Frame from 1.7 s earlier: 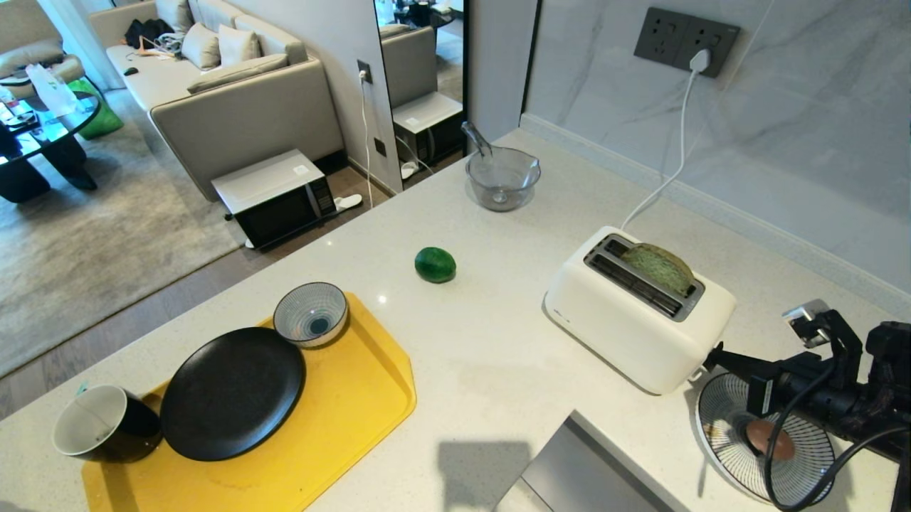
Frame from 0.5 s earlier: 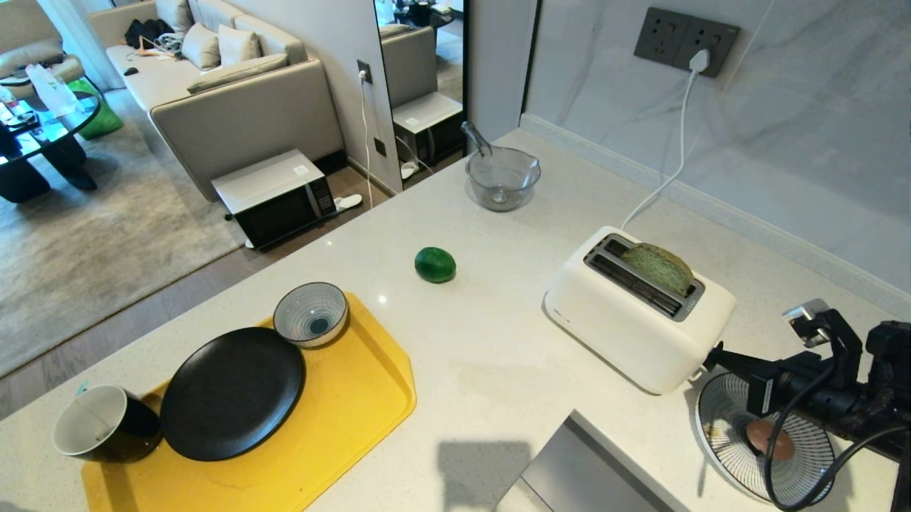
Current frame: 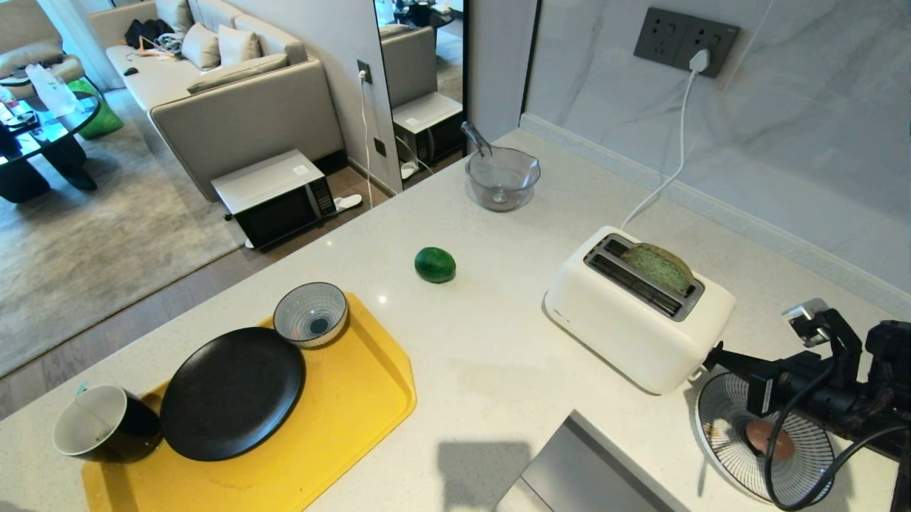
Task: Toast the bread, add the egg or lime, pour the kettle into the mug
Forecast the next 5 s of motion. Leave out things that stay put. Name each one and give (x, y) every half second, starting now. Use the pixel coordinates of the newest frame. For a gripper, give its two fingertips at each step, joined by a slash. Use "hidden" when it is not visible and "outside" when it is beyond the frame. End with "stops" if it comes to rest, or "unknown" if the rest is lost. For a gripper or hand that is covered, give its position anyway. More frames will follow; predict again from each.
slice of green bread: (651, 280) (651, 280) (651, 280) (651, 280) (651, 280) (652, 278) (657, 269) stops
black toaster lever: (710, 358) (710, 358) (710, 358) (710, 358) (710, 358) (714, 355) (725, 346) (730, 341) stops
robot's right gripper: (713, 356)/(714, 355) (713, 356)/(714, 356) (714, 357)/(714, 357) (714, 357)/(714, 357) (714, 358)/(715, 358) (716, 358)/(717, 358) (731, 354)/(732, 354) (763, 339)/(764, 339) (776, 323)/(783, 321) (748, 318)/(786, 303) (719, 309)/(766, 288)

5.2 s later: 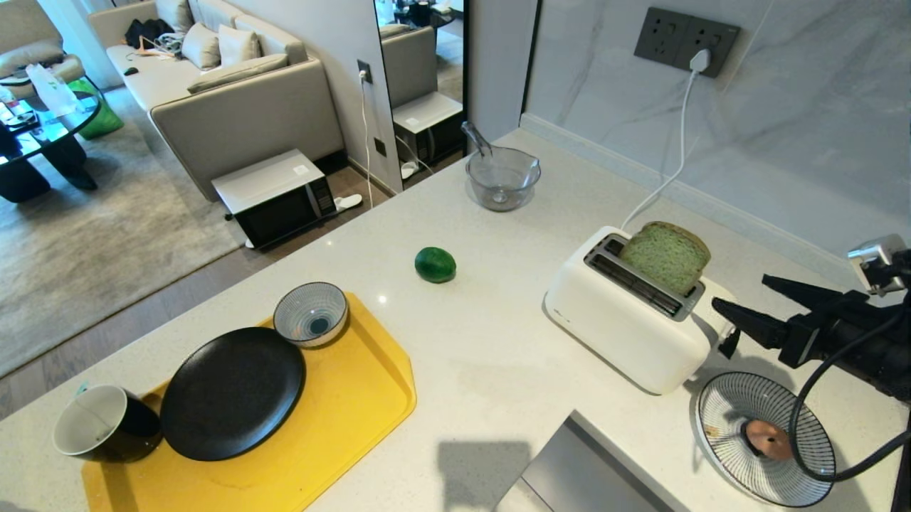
slice of green bread: (660, 265) (660, 265) (660, 265) (660, 264) (660, 259) (670, 249) (722, 211) (763, 188) (811, 190) (848, 195) (847, 209)
black toaster lever: (730, 341) (730, 341) (730, 341) (730, 341) (730, 341) (730, 341) (730, 341) (730, 341) (730, 341) (740, 346) (788, 367)
robot's right gripper: (715, 300)/(764, 279) (701, 280)/(747, 261) (686, 267)/(731, 249) (681, 261)/(713, 247) (692, 250)/(693, 249) (700, 243)/(702, 243) (764, 198)/(766, 198) (817, 168)/(819, 167) (893, 170)/(896, 170) outside outside

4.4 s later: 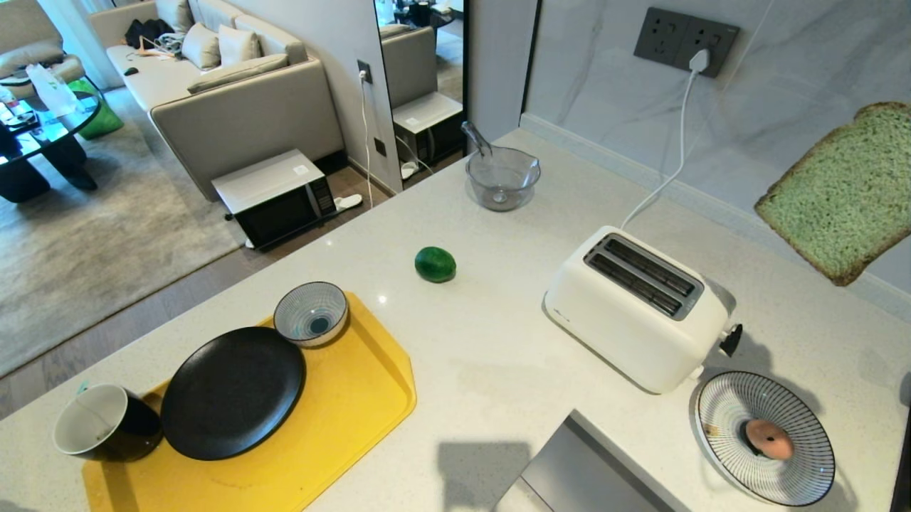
slice of green bread: (848, 192) (847, 207) (858, 214) (862, 220) (853, 235) (797, 283) (687, 340) (600, 338) (566, 331) (552, 325) (541, 319)
black toaster lever: (730, 341) (779, 363) hidden hidden hidden hidden hidden hidden hidden hidden hidden
robot's right gripper: outside outside outside outside outside (891, 261)/(893, 260) (723, 316)/(724, 316) (624, 304)/(626, 305) (589, 310)/(591, 310) (564, 305)/(566, 305) (552, 297)/(554, 298)

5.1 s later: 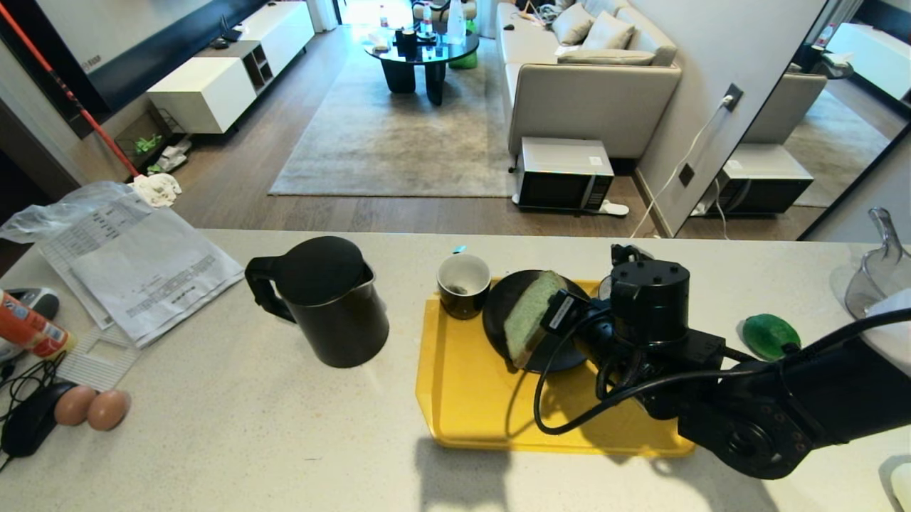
slice of green bread: (539, 319) (546, 326) (552, 333) (557, 339) stops
robot's right gripper: (553, 296)/(554, 297) (571, 306)/(573, 307) (582, 320)/(584, 320) (589, 329)/(591, 330) (592, 334)/(593, 335) (584, 330)/(598, 335) (573, 334)/(614, 347) (582, 336)/(636, 353) (643, 332)/(706, 351) (765, 320)/(840, 331) (871, 335)/(908, 334)

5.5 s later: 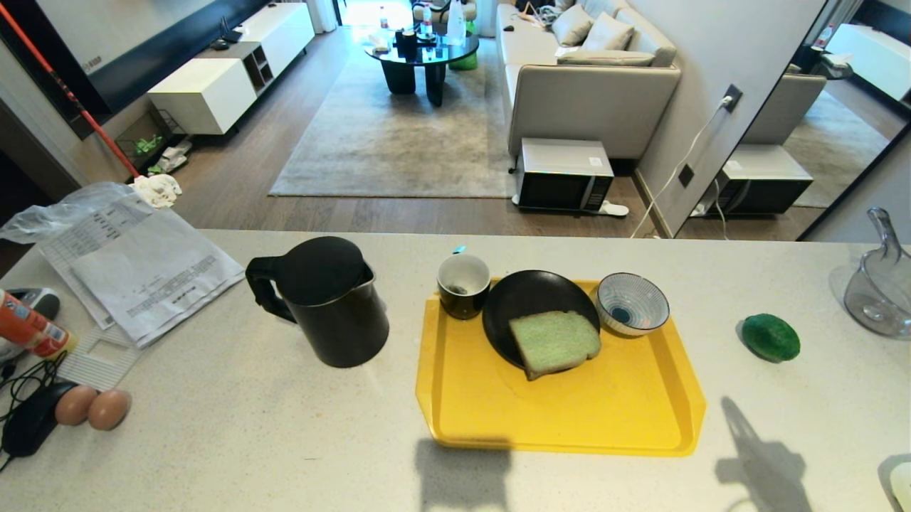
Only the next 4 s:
slice of green bread: (554, 343) (554, 343) (554, 343) (554, 343) (554, 343) (551, 342) (544, 340) (436, 351) (343, 361)

